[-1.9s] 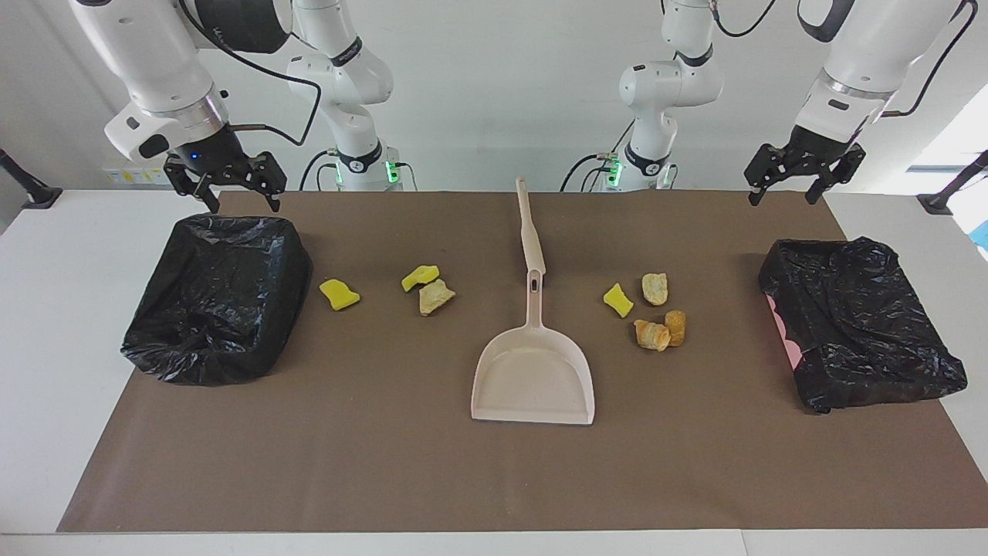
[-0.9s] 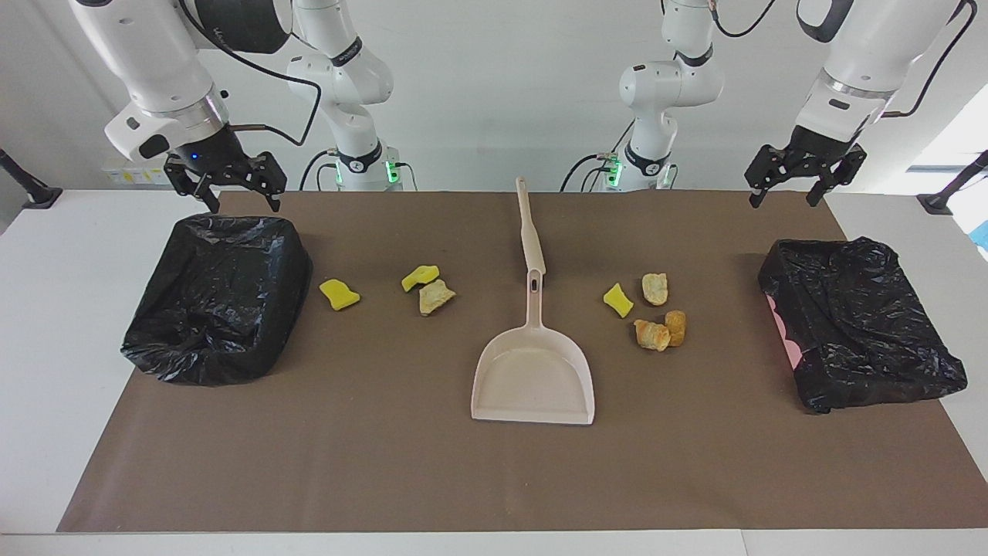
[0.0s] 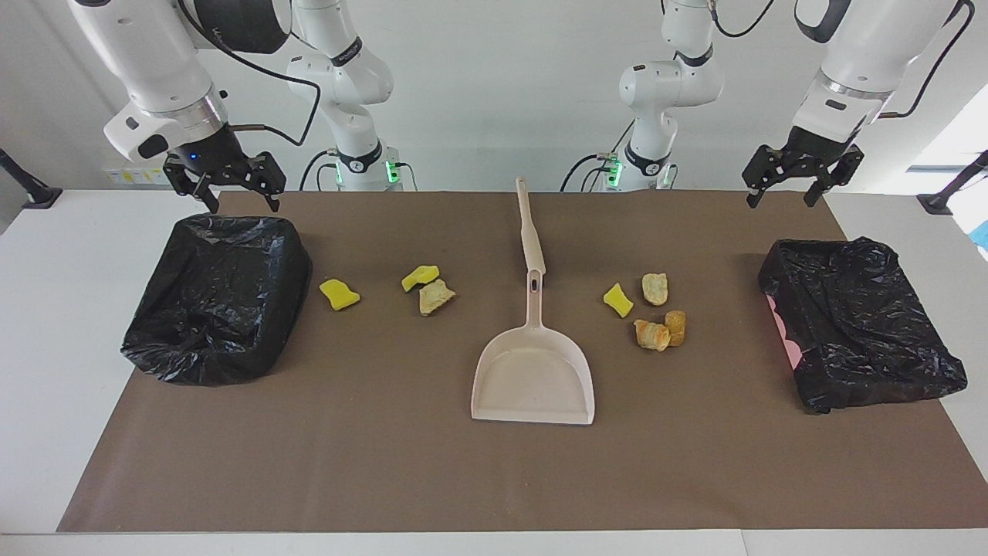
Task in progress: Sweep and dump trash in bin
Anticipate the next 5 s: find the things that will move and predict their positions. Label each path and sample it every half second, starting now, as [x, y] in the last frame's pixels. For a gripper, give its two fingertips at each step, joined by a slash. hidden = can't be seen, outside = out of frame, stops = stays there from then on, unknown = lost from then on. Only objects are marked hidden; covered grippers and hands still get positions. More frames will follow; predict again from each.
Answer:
robot's left gripper: [754, 204]/[808, 202] [747, 203]/[800, 203] [693, 196]/[743, 196] [632, 187]/[678, 188] [588, 184]/[631, 188] [543, 188]/[583, 190] [512, 204]/[549, 205] [506, 207]/[542, 208] [508, 208]/[536, 209] [518, 209]/[528, 210] [532, 198]/[542, 198]
robot's right gripper: [218, 209]/[274, 208] [218, 209]/[274, 208] [225, 223]/[280, 222] [234, 267]/[286, 264] [230, 269]/[282, 266] [237, 269]/[288, 266] [281, 268]/[331, 264] [347, 260]/[396, 259] [408, 270]/[454, 273] [461, 286]/[505, 293] [498, 294]/[540, 303]

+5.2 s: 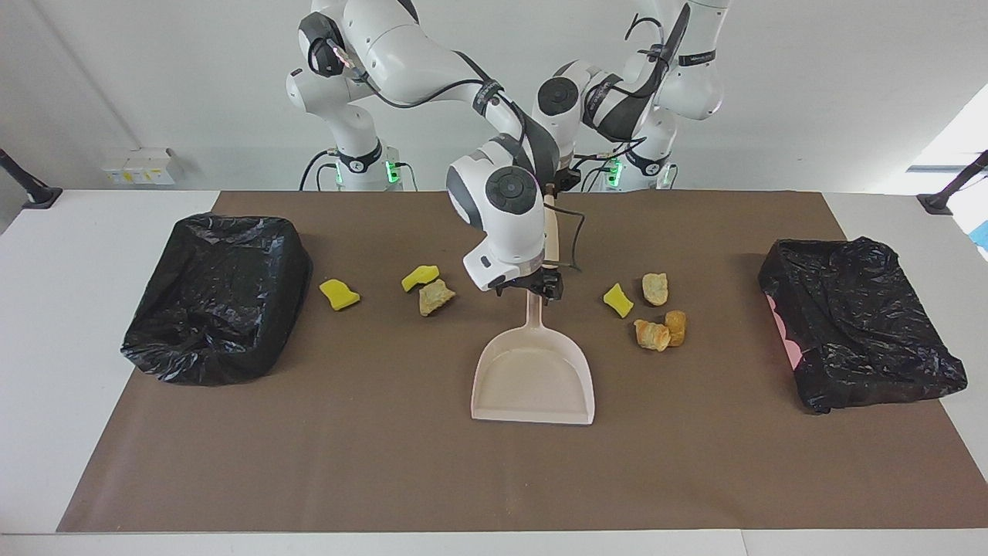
beige dustpan: [533, 365] [532, 365] [531, 365] [528, 366] [529, 368] [536, 368] [526, 361] [515, 341] [514, 314] stops
beige hand brush: [550, 226] [582, 221] [617, 225] [653, 236] [688, 251] [734, 275] [725, 297] [708, 298] [686, 302] [651, 301] [599, 291]
yellow sponge piece: [617, 300] [617, 300] [617, 300] [617, 300] [617, 300] [617, 300] [617, 300] [617, 300] [617, 300] [617, 300] [584, 282]
golden croissant piece: [651, 335] [651, 335] [651, 335] [651, 335] [651, 335] [651, 335] [651, 335] [651, 335] [649, 335] [608, 334] [553, 323]
orange-brown bread piece: [675, 327] [675, 327] [675, 327] [675, 327] [675, 327] [675, 327] [675, 327] [675, 327] [668, 329] [633, 330] [578, 320]
robot's left gripper: [542, 196]/[552, 196] [577, 185]/[588, 186] [608, 188]/[619, 188] [646, 196]/[657, 197] [670, 204]/[682, 204] [708, 236]/[721, 236] [711, 262]/[723, 262] [693, 262]/[705, 263] [673, 266]/[684, 266] [641, 268]/[653, 269] [594, 257]/[605, 259]
robot's right gripper: [502, 294]/[544, 302] [521, 289]/[559, 294] [526, 294]/[547, 297] [526, 300]/[540, 302] [521, 304]/[536, 304] [496, 303]/[510, 299] [464, 312]/[475, 302] [447, 320]/[451, 308] [453, 296]/[455, 284] stops

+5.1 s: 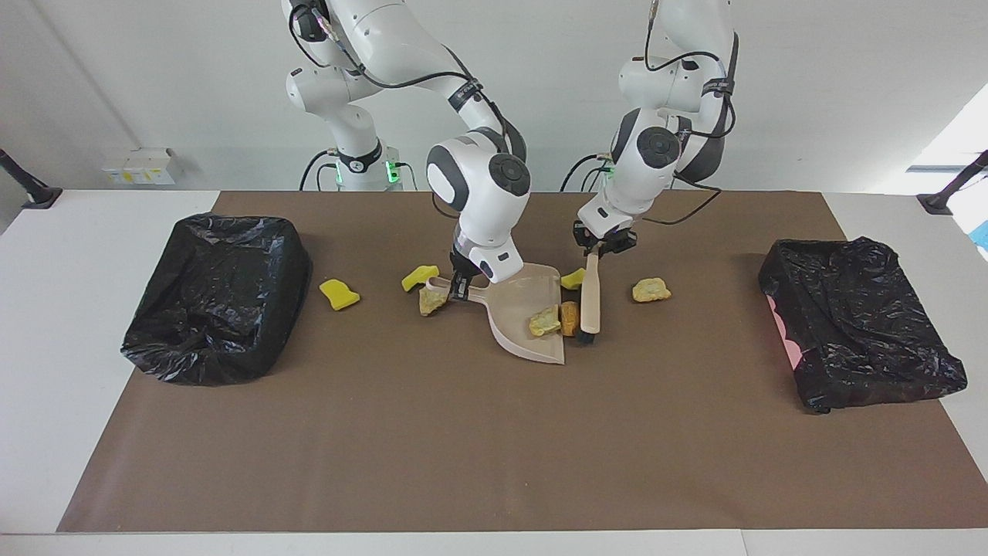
beige dustpan: [516, 310] [513, 308] [510, 307] [511, 301] [512, 301] [519, 301] [522, 304] [510, 315] [497, 320] [453, 316] [376, 305]
beige hand brush: [590, 289] [605, 278] [642, 268] [674, 252] [665, 259] [619, 266] [579, 271] [571, 270] [587, 266] [589, 252] [550, 243]
yellow sponge piece: [577, 278] [576, 285] [574, 295] [574, 295] [572, 294] [549, 285] [528, 280] [516, 290] [505, 293] [460, 288] [386, 277]
pale oval bread piece: [651, 290] [651, 290] [651, 290] [651, 290] [647, 290] [599, 289] [557, 290] [543, 300] [532, 307] [490, 300] [417, 287]
golden croissant piece: [543, 321] [528, 317] [520, 314] [520, 307] [520, 308] [523, 310] [520, 315] [503, 327] [489, 333] [445, 334] [369, 324]
orange-brown bread piece: [568, 318] [554, 312] [545, 308] [542, 301] [543, 301] [537, 296] [529, 295] [512, 307] [499, 312] [456, 310] [381, 300]
robot's left gripper: [587, 255]/[598, 257] [570, 248]/[581, 250] [625, 235]/[636, 234] [647, 221]/[656, 217] [642, 232]/[652, 229] [598, 236]/[609, 235] [563, 238]/[573, 238] [553, 238]/[563, 239] [573, 226]/[585, 226] [576, 215]/[587, 215] [525, 211]/[536, 210]
robot's right gripper: [452, 301]/[453, 289] [449, 301]/[451, 289] [444, 303]/[445, 291] [444, 303]/[444, 291] [447, 302]/[447, 290] [459, 299]/[459, 287] [460, 300]/[461, 288] [442, 307]/[444, 295] [433, 311]/[436, 298] [379, 314]/[382, 301] [302, 307]/[306, 292]

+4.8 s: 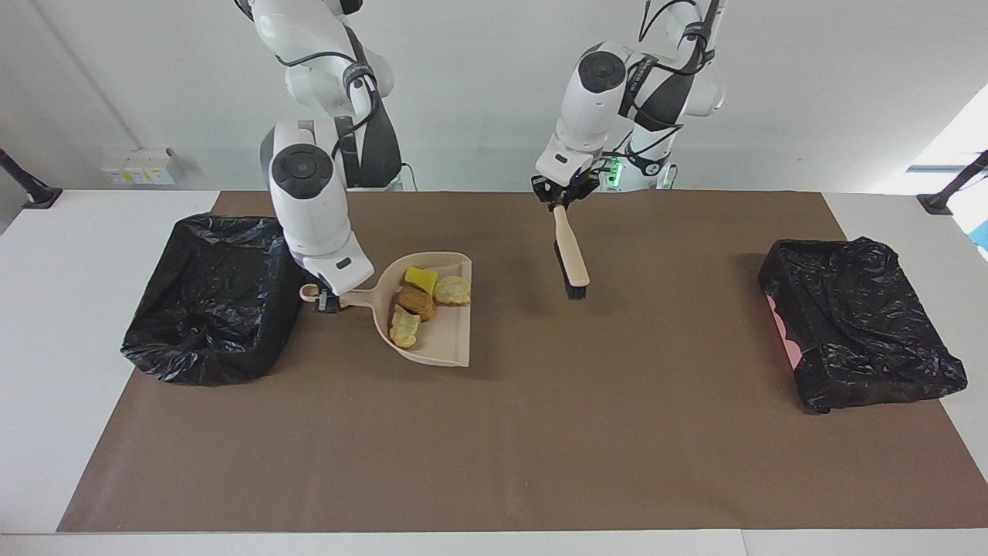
beige dustpan: [412, 307] [331, 302] [244, 294] [176, 273] [180, 266] [173, 266] [146, 240] [126, 229] [116, 224] [125, 221] [119, 210]
beige hand brush: [568, 244] [529, 241] [516, 239] stops
yellow sponge piece: [420, 280] [344, 274] [261, 266] [192, 245] [193, 241] [216, 247] [192, 228] [177, 223] [175, 223] [205, 240] [193, 268]
pale oval bread piece: [451, 290] [376, 283] [293, 277] [225, 256] [230, 251] [253, 255] stops
golden croissant piece: [404, 326] [326, 322] [238, 314] [170, 292] [183, 285] [222, 293] [241, 306] [249, 312] stops
orange-brown bread piece: [415, 303] [338, 297] [254, 289] [187, 269] [194, 263] [237, 275] [250, 273] stops
robot's left gripper: [550, 209]/[562, 208] [514, 210]/[524, 210] [503, 208]/[514, 208] [504, 214]/[514, 213] [502, 214]/[516, 213] [500, 219]/[532, 216] [546, 243]/[581, 238] [606, 232]/[644, 230] [638, 236]/[680, 233] [696, 236]/[742, 234] [753, 214]/[804, 213]
robot's right gripper: [335, 308]/[338, 294] [251, 306]/[255, 291] [162, 297]/[167, 282] [83, 273]/[89, 258] [88, 267]/[90, 253] [82, 249]/[87, 235] [43, 203]/[51, 191] [21, 179]/[31, 167] [16, 170]/[28, 159] [42, 175]/[50, 163] [21, 157]/[32, 145]

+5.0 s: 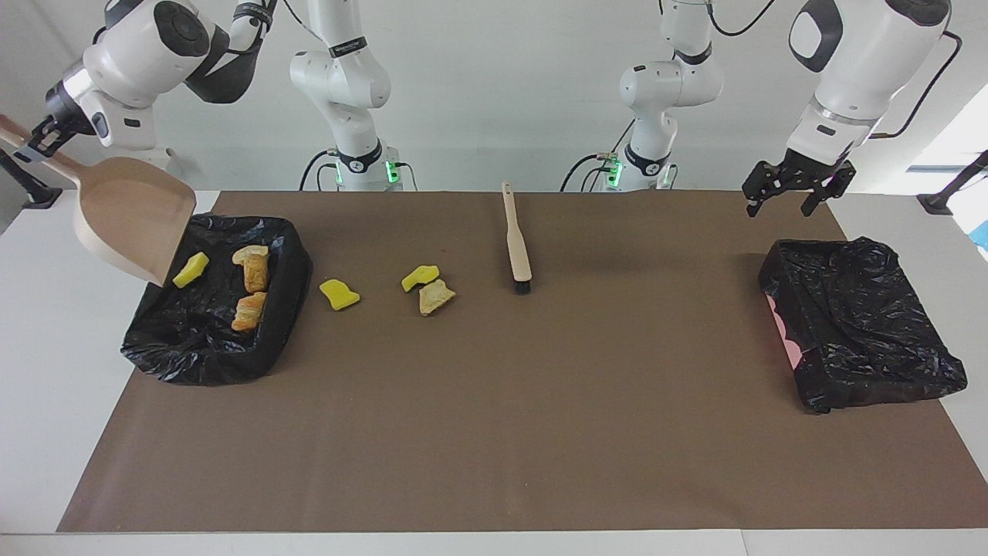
beige dustpan: [119, 210] [203, 234] [292, 264] [359, 298] [404, 330] [461, 356] [487, 371] [499, 378] stops
robot's left gripper: [754, 214]/[804, 212] [770, 213]/[824, 212] [765, 212]/[819, 212] [758, 200]/[811, 201] [758, 188]/[810, 190] [764, 188]/[819, 189] [763, 189]/[817, 190] [762, 189]/[816, 190] [762, 190]/[815, 191] [767, 203]/[824, 205] [722, 219]/[779, 225]
robot's right gripper: [22, 157]/[33, 146] [112, 196]/[122, 185] [219, 220]/[231, 210] [302, 244]/[316, 237] [375, 259]/[389, 256] [448, 287]/[462, 287] [497, 308]/[511, 309] [485, 299]/[526, 301] [497, 251]/[538, 250] [498, 218]/[534, 215] [495, 209]/[523, 207]

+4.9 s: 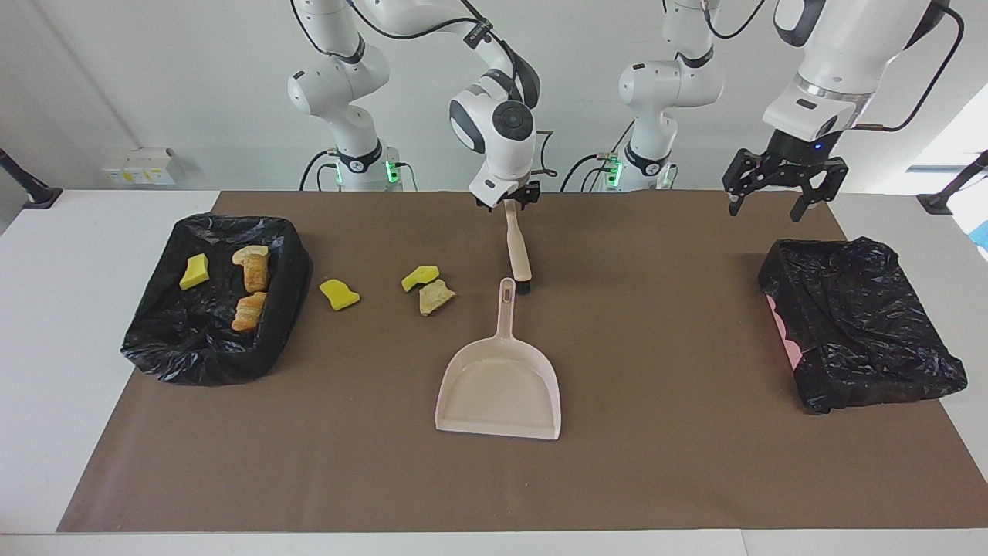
beige dustpan: [499, 378] [499, 378] [499, 378] [499, 378] [499, 378] [499, 378] [499, 378] [499, 378] [499, 378] [503, 371] [523, 362]
beige hand brush: [517, 242] [517, 242] [506, 240] [476, 236] [410, 238] [347, 251] [316, 255] [314, 254] [345, 249] [382, 249] [385, 247]
yellow sponge piece: [340, 293] [340, 293] [340, 293] [340, 293] [340, 293] [340, 293] [340, 293] [345, 293] [369, 293] [406, 295] [408, 300]
robot's left gripper: [736, 212]/[793, 217] [709, 228]/[766, 234] [706, 230]/[763, 236] [693, 248]/[749, 253] [635, 265]/[688, 271] [547, 290]/[595, 296] [508, 303]/[552, 310] [484, 306]/[525, 313] [492, 311]/[518, 316] [505, 304]/[518, 306] [540, 289]/[554, 295]
robot's right gripper: [491, 210]/[521, 208] [499, 210]/[522, 208] [504, 209]/[514, 208] [477, 192]/[488, 193] [417, 191]/[428, 194] [348, 207]/[360, 210] [313, 214]/[324, 217] [311, 209]/[322, 210] [334, 209]/[345, 208] [374, 209]/[384, 208] [388, 206]/[399, 205]

